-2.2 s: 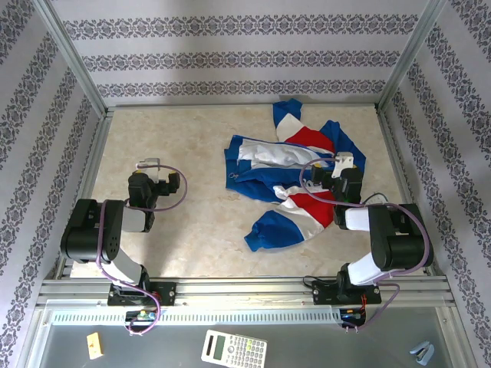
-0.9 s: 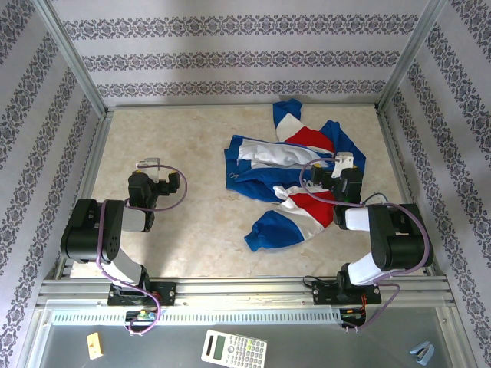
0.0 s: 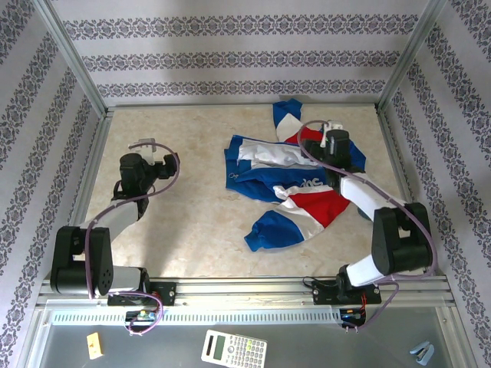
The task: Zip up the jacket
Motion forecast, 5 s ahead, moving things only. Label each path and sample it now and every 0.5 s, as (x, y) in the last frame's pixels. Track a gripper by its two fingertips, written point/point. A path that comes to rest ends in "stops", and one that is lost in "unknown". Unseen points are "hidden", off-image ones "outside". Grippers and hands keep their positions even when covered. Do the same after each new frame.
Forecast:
blue, red and white jacket: (295, 173) (295, 173) (295, 173) (275, 175) (245, 180) (230, 188) (226, 190) (226, 190) (224, 186) (222, 180) (220, 174)
robot's left gripper: (153, 155)/(174, 154) (195, 156)/(208, 156) (257, 145)/(265, 146) (242, 157)/(251, 157) (202, 176)/(210, 174) (187, 201)/(195, 198) (183, 200)/(193, 198) (191, 196)/(200, 194) (190, 197)/(199, 195) (191, 198)/(201, 195) (172, 203)/(185, 199)
robot's right gripper: (308, 142)/(331, 144) (272, 146)/(283, 146) (297, 179)/(304, 180) (298, 186)/(299, 187) (281, 174)/(282, 174) (254, 154)/(255, 154) (251, 153)/(258, 151) (252, 203)/(257, 202) (253, 174)/(257, 174) (259, 157)/(264, 156) (249, 168)/(255, 166)

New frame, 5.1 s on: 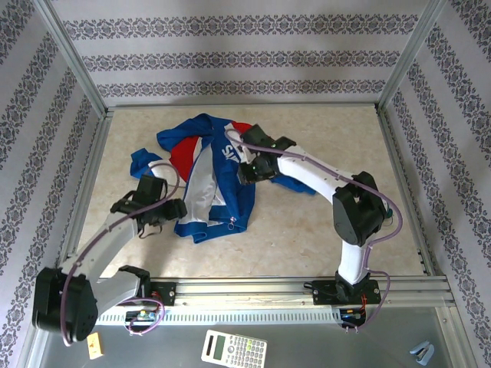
robot's left gripper: (168, 215)/(182, 210) (171, 237)/(183, 231) (181, 228)/(181, 228) (198, 210)/(198, 210) (226, 215)/(236, 219) (216, 209)/(229, 212) (208, 220)/(219, 221) (209, 221)/(224, 219) (189, 229)/(198, 226) (184, 235)/(192, 232) (185, 236)/(193, 233)
robot's right gripper: (245, 178)/(252, 176) (232, 198)/(239, 196) (230, 203)/(236, 202) (234, 202)/(240, 201) (249, 196)/(256, 197) (245, 195)/(253, 196) (232, 198)/(239, 198) (226, 205)/(234, 205) (226, 205)/(234, 205) (214, 211)/(221, 211) (204, 220)/(211, 220)

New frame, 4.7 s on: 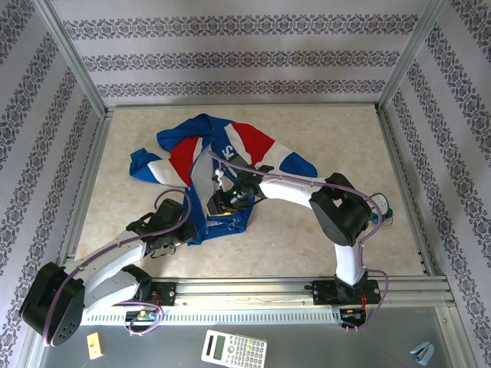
robot's left gripper: (185, 236)/(192, 233) (186, 236)/(193, 233) (186, 236)/(193, 233) (186, 236)/(193, 233) (186, 237)/(193, 233) (187, 237)/(194, 234) (187, 237)/(195, 233) (188, 218)/(198, 214) (196, 220)/(203, 217) (198, 222)/(204, 219) (200, 222)/(204, 220)
robot's right gripper: (209, 214)/(216, 214) (200, 222)/(207, 222) (198, 222)/(203, 222) (195, 220)/(203, 221) (195, 218)/(203, 218) (196, 218)/(202, 218) (201, 220)/(201, 220) (201, 210)/(201, 210) stops

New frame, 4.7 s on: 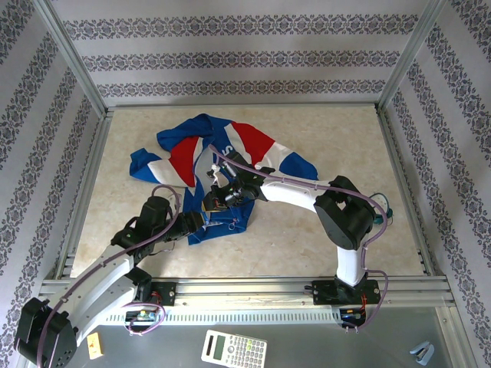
robot's left gripper: (196, 224)/(203, 220) (202, 219)/(206, 217) stops
robot's right gripper: (204, 209)/(204, 209) (204, 209)/(204, 209) (205, 206)/(209, 207) (240, 209)/(246, 210) (237, 216)/(243, 217) (237, 218)/(239, 218) (235, 216)/(237, 216) (232, 214)/(238, 215) (234, 213)/(241, 214) (231, 218)/(240, 218) (231, 219)/(236, 219)

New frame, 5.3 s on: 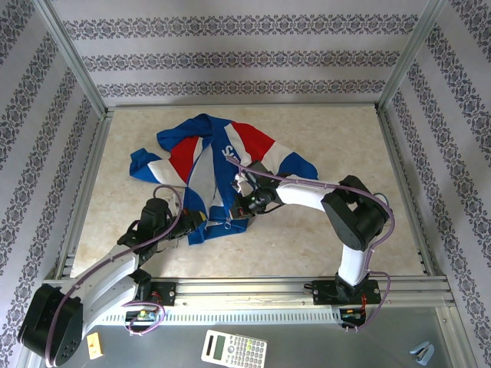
robot's left gripper: (204, 217)/(204, 217) (204, 198)/(204, 198) (212, 183)/(212, 183) (219, 177)/(219, 177) (219, 176)/(219, 176) (218, 180)/(218, 180) (218, 182)/(218, 182) stops
robot's right gripper: (232, 217)/(232, 217) (230, 196)/(230, 196) (230, 190)/(230, 190) (230, 184)/(230, 183) stops

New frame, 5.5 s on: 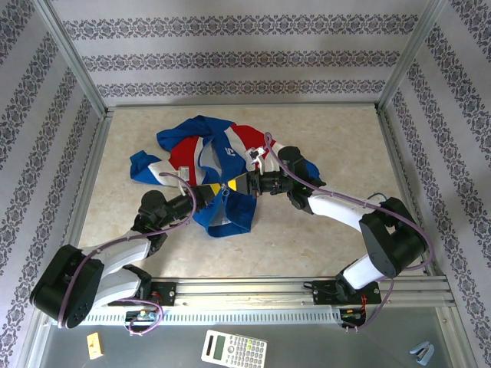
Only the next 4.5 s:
robot's left gripper: (219, 186)/(219, 186) (221, 192)/(221, 192) (221, 206)/(223, 206) (206, 204)/(213, 204) (211, 207)/(215, 205) (214, 205)/(217, 204) (215, 210)/(215, 210) (215, 217)/(215, 217) (213, 223)/(213, 223) (214, 222)/(214, 222)
robot's right gripper: (230, 183)/(230, 183) (228, 188)/(228, 188) (228, 202)/(228, 202) (228, 202)/(228, 202) (227, 202)/(227, 202) (224, 204)/(224, 204) (222, 204)/(222, 204) (221, 208)/(222, 207) (224, 207)/(231, 204) (233, 212)/(242, 206)

